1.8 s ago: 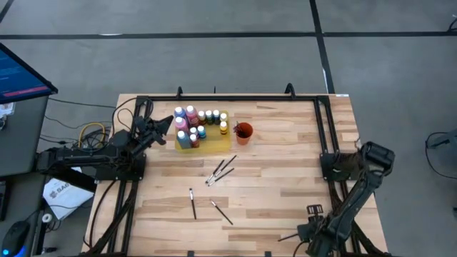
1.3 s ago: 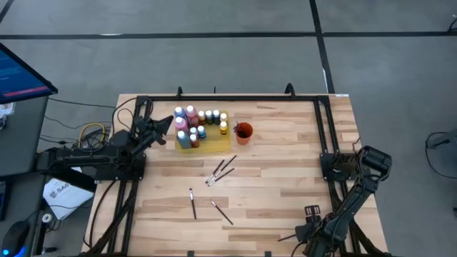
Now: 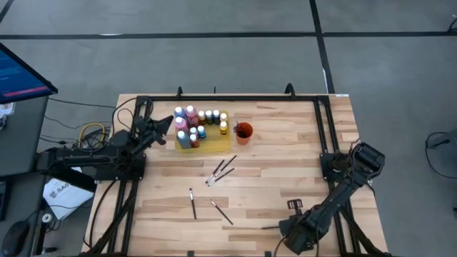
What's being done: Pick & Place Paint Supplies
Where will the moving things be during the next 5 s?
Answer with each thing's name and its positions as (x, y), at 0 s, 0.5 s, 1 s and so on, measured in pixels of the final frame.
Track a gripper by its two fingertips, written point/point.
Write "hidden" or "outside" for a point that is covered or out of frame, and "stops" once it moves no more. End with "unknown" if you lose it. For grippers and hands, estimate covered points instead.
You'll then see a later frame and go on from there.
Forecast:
thin dark paintbrush: (276, 227) (262, 207) hidden (260, 129) (251, 126) (247, 127) (246, 128) stops
robot's right gripper: (293, 224)/(293, 224) (277, 208)/(277, 208) (274, 181)/(274, 181) (275, 147)/(275, 147) (274, 135)/(274, 135) (264, 132)/(264, 132) (265, 129)/(265, 129) (265, 111)/(265, 111) (265, 116)/(265, 116) (268, 120)/(268, 120) (266, 121)/(266, 121)

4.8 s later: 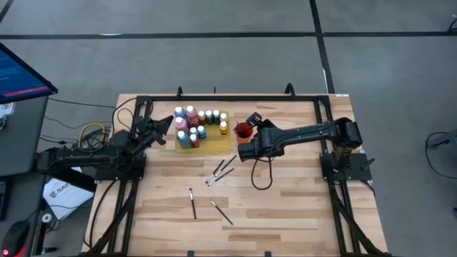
robot's right gripper: (267, 120)/(267, 120) (263, 124)/(262, 123) (260, 125)/(256, 121) (240, 169)/(242, 161) (219, 196)/(222, 189) (213, 203)/(215, 196) (207, 199)/(210, 192) (207, 201)/(210, 194) (212, 198)/(213, 196) (212, 196)/(212, 196) (236, 190)/(237, 188)

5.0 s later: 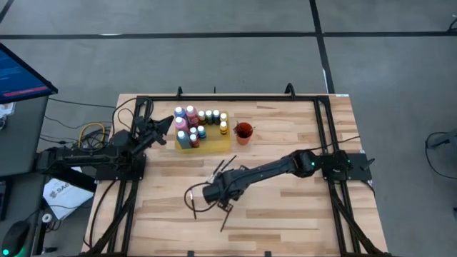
black paintbrush with brown bristles: (227, 217) (227, 217) (226, 217) (225, 218) (222, 219) (221, 219) (220, 219) (224, 217) (229, 194) hidden hidden
robot's right gripper: (236, 190)/(237, 188) (231, 206)/(236, 201) (226, 201)/(233, 199) (226, 202)/(234, 201) (225, 203)/(232, 202) (219, 201)/(225, 200) (221, 202)/(224, 202) (223, 201)/(223, 201) (221, 183)/(221, 183) (235, 120)/(235, 120) (249, 93)/(249, 93)

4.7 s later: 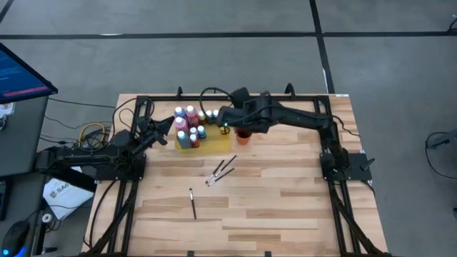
black paintbrush with brown bristles: hidden hidden (258, 108) (251, 113) (246, 121) (243, 125) hidden (241, 127) stops
robot's right gripper: (242, 100)/(242, 100) (257, 91)/(257, 91) (269, 91)/(269, 91) (258, 102)/(258, 102) (248, 112)/(248, 112) (246, 116)/(247, 115) (223, 133)/(226, 123) (204, 167)/(202, 157) (213, 180)/(210, 173) (205, 188)/(202, 182) (206, 189)/(204, 184)

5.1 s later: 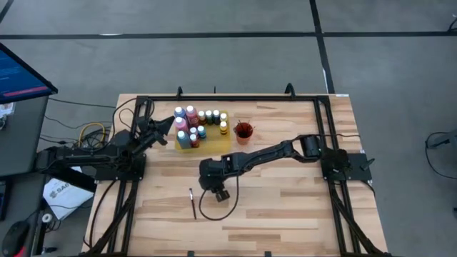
black paintbrush with silver ferrule: hidden hidden hidden (224, 184) (221, 186) hidden hidden hidden hidden (247, 126) hidden
robot's right gripper: (206, 189)/(204, 184) (208, 190)/(206, 185) (209, 188)/(207, 183) (208, 185)/(208, 185) (202, 182)/(202, 182) (199, 159)/(199, 159) (210, 132)/(210, 132) (235, 110)/(235, 110) (243, 117)/(243, 117) (246, 122)/(246, 121) (232, 129)/(235, 120)

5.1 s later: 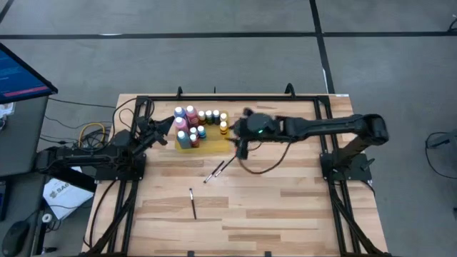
robot's right gripper: (227, 137)/(229, 127) (215, 176)/(212, 169) (214, 182)/(211, 177) (215, 180)/(212, 175) (217, 180)/(215, 175) (215, 180)/(212, 176) (215, 181)/(213, 177) (215, 179)/(215, 178) (210, 173)/(210, 173) (210, 169)/(209, 168) (209, 182)/(208, 177)

